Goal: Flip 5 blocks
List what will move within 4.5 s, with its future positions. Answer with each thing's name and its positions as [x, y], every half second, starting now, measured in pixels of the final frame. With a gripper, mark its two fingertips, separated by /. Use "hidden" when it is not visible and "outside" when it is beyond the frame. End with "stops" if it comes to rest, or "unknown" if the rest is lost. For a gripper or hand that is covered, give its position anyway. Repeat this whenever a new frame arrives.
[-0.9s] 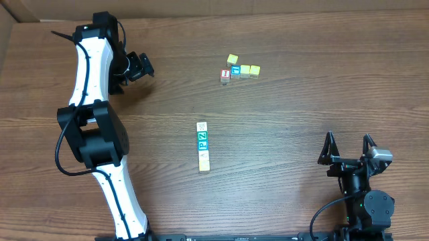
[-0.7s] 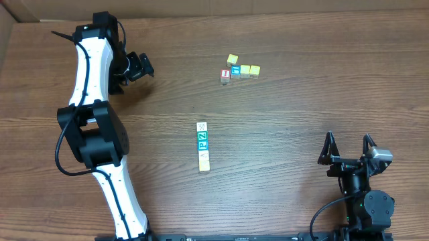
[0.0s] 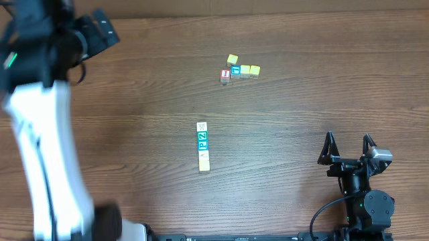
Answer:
robot's left gripper: [71, 50]/[107, 28] [13, 107]/[63, 80] [28, 157]/[77, 136] [25, 148]/[76, 142] [51, 151]/[98, 153] [93, 135]/[128, 131] [118, 146]/[149, 138] [118, 145]/[152, 140] stops

